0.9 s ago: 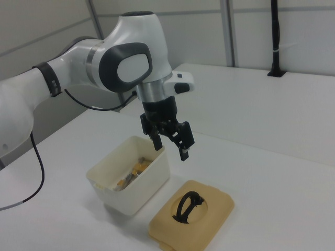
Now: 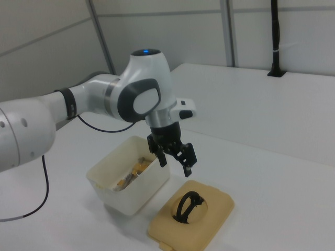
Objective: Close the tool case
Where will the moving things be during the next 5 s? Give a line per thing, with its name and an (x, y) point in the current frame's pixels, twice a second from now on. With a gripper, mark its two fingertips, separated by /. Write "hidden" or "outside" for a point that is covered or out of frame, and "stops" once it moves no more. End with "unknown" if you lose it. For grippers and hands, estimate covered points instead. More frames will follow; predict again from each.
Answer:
tan lid with black handle: (191, 217) (191, 217) (191, 217) (190, 216) (188, 213) (189, 204) (186, 193) (171, 179) (152, 174) (133, 169) (125, 163)
gripper: (188, 175)/(165, 166) (195, 192)/(173, 184) (199, 200)/(179, 192) (194, 202)/(186, 199) (189, 197)/(186, 196) (190, 189)/(188, 188) (187, 174)/(184, 173) (172, 158)/(169, 157) (147, 149)/(145, 148) (131, 149)/(128, 148) (123, 150)/(121, 149)

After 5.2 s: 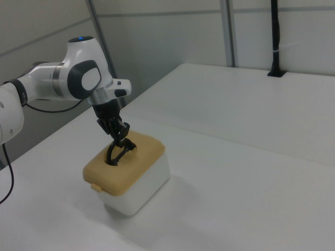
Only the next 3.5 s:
gripper: (123, 146)/(121, 146) (123, 145)/(121, 144) (126, 144)/(122, 143) (133, 144)/(121, 139) (129, 140)/(113, 133) (120, 135)/(103, 129) (150, 141)/(130, 133) (161, 146)/(142, 137)

